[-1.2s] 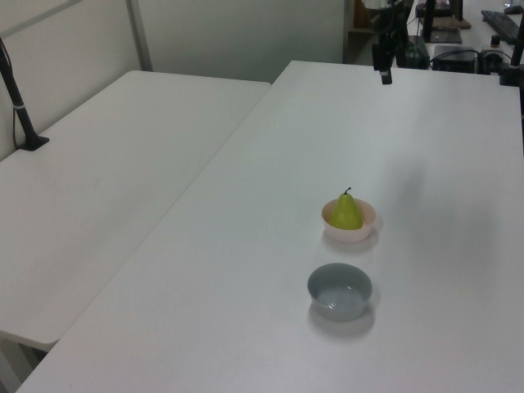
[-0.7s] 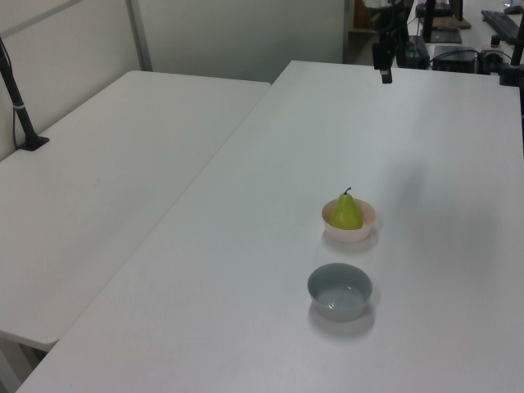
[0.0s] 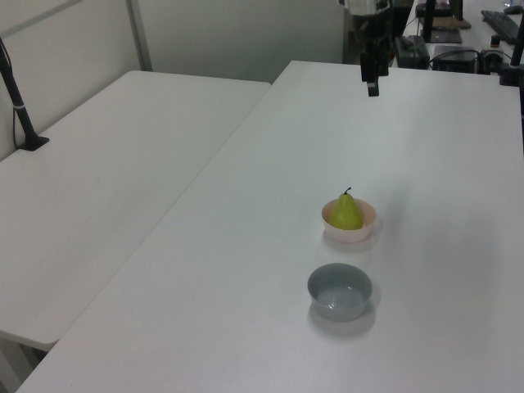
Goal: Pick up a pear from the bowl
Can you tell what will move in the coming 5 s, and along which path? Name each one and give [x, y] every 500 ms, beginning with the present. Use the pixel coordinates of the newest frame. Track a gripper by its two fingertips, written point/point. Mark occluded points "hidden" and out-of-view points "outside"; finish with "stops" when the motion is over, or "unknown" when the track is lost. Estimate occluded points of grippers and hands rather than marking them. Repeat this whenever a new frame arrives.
green pear: [346, 213] [346, 213] [346, 213] [346, 213] [346, 213] [345, 195] [350, 153] [362, 121] [364, 131] [358, 155] [358, 156]
gripper: [383, 78]/[374, 97] [370, 111]/[366, 130] [345, 168]/[341, 191] [349, 199]/[348, 226] [351, 203]/[351, 225] [346, 190]/[345, 211] [357, 146]/[355, 165] [373, 110]/[369, 125] [370, 128]/[365, 143] [365, 150]/[361, 166] [362, 125]/[356, 145]

